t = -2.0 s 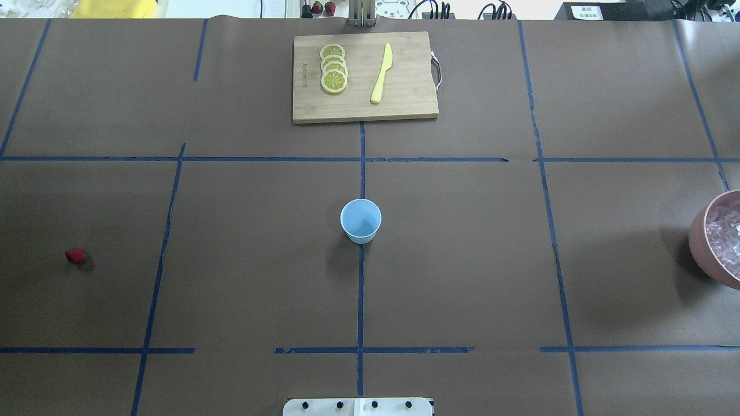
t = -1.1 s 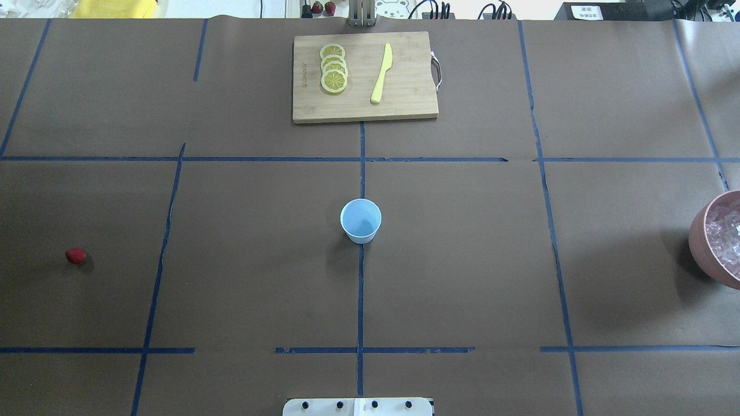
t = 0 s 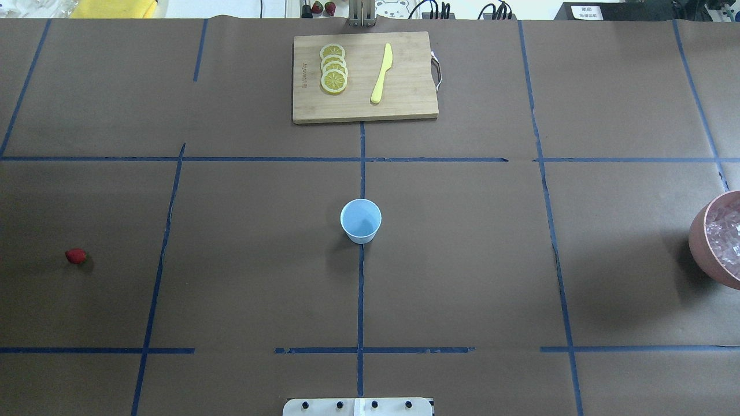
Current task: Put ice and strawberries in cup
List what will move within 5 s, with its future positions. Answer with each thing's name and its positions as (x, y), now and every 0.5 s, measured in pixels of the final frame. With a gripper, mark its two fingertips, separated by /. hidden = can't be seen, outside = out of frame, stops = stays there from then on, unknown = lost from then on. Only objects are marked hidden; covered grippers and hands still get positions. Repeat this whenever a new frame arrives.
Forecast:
clear ice cube: hidden hidden hidden hidden hidden hidden hidden hidden hidden (619, 185) (516, 198)
right gripper: outside outside outside outside outside outside outside outside outside (613, 183)/(624, 183) (509, 196)/(523, 197)

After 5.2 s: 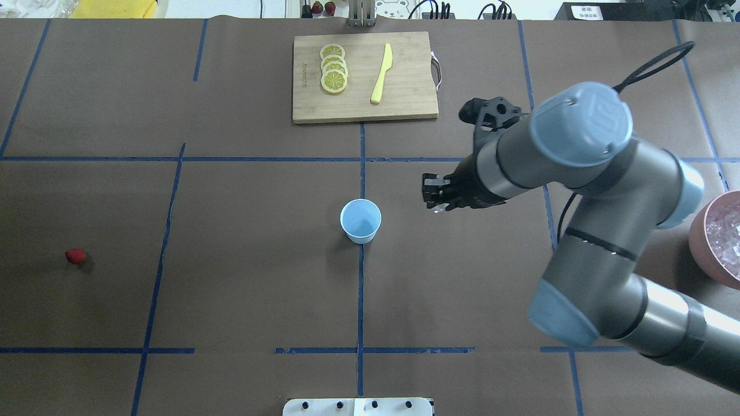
clear ice cube: (438, 208) (351, 220) hidden hidden hidden (365, 228) stops
right gripper: (430, 206)/(446, 208) (345, 216)/(360, 219) (344, 213)/(361, 216) (340, 215)/(367, 218) (430, 195)/(462, 200) (533, 173)/(569, 179) (651, 204)/(690, 205) (701, 228)/(727, 231) (731, 245)/(739, 251) stops

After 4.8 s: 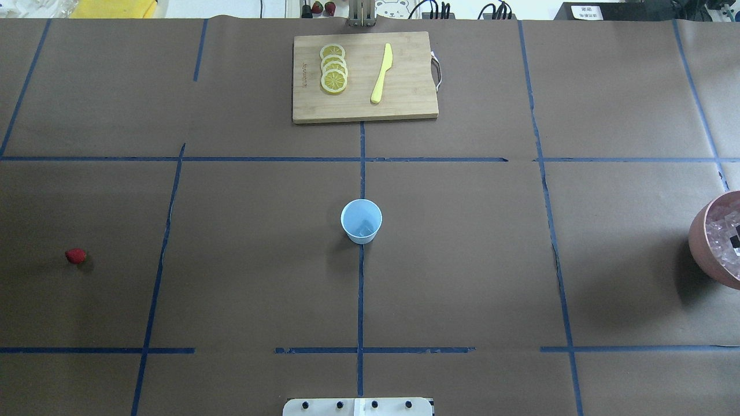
clear ice cube: (737, 252) (737, 252) (737, 252) (737, 252) (733, 241) (716, 204) (614, 176) (448, 188) (375, 203) (360, 214) (358, 223)
right gripper: (733, 246)/(739, 252) (732, 246)/(739, 252) (732, 247)/(739, 253) (732, 249)/(739, 255) (728, 238)/(736, 243) (708, 202)/(722, 205) (607, 172)/(621, 179) (442, 184)/(455, 193) (370, 198)/(383, 208) (355, 207)/(368, 217) (370, 198)/(391, 213)

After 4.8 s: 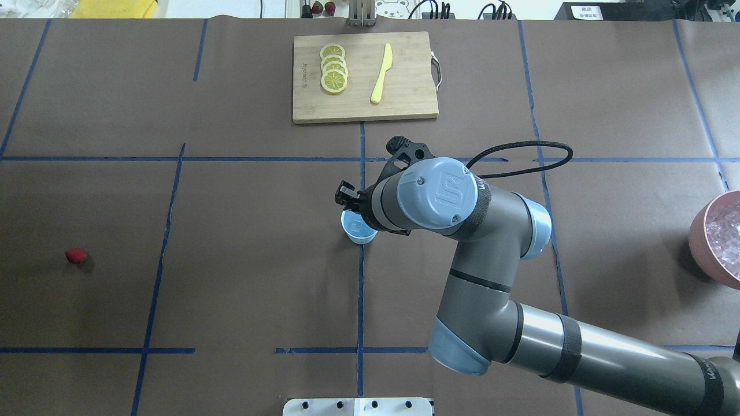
clear ice cube: (735, 236) (735, 236) (735, 236) (735, 236) (735, 236) (735, 236) (735, 236) (735, 236) (733, 235) (691, 215) (649, 195)
right gripper: (348, 209)/(367, 223) (410, 178)/(435, 195) (491, 164)/(517, 182) (616, 190)/(630, 205) (737, 215)/(739, 228) (738, 218)/(739, 231) (737, 222)/(739, 236) (730, 230)/(739, 242) (730, 233)/(737, 241) (686, 212)/(696, 220) (642, 191)/(654, 199)

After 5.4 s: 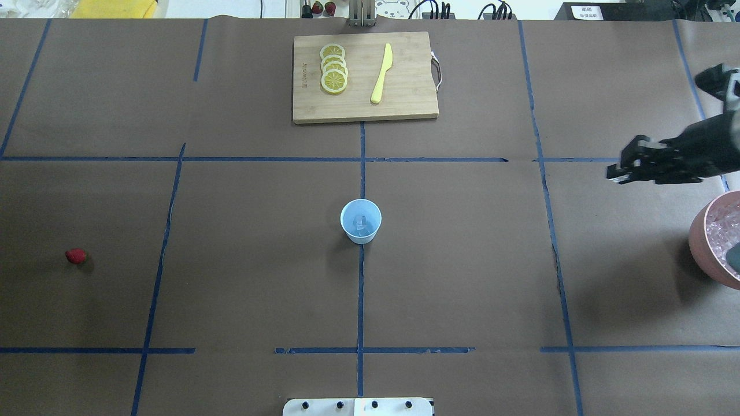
clear ice cube: (616, 179) (445, 201) (382, 212) (359, 217) stops
left gripper: outside outside outside outside outside outside (17, 205)/(0, 202) (48, 222)/(25, 220) (87, 245)/(58, 242) (96, 252)/(65, 249) (87, 254)/(69, 252)
right gripper: (608, 174)/(622, 183) (437, 197)/(451, 207) (374, 207)/(388, 217) (346, 210)/(366, 223) (340, 206)/(374, 228) (373, 178)/(416, 209) (453, 122)/(497, 159) (546, 126)/(593, 155) (643, 150)/(695, 165) (676, 154)/(730, 163) (677, 152)/(730, 162)

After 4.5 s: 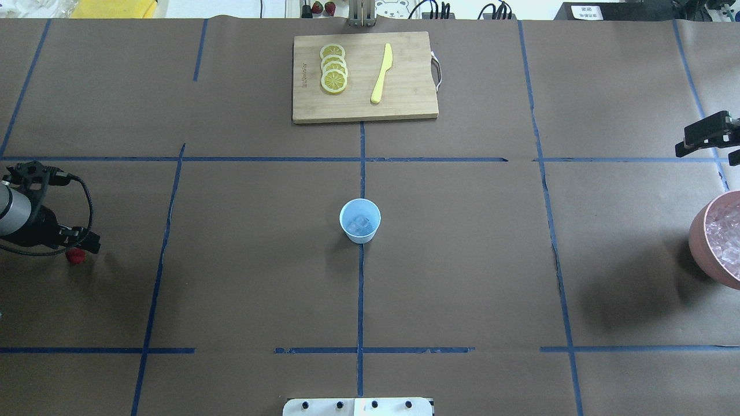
red strawberry: (76, 255) (76, 256) (116, 249) (179, 239) (319, 225) (337, 220) (355, 215) (358, 226) stops
left gripper: (96, 252)/(65, 250) (86, 254)/(69, 253) (124, 245)/(109, 244) (187, 235)/(172, 233) (327, 221)/(312, 219) (345, 215)/(329, 214) (363, 209)/(347, 209) (372, 207)/(347, 209) (376, 202)/(339, 207) (338, 192)/(293, 196) (262, 180)/(214, 177)

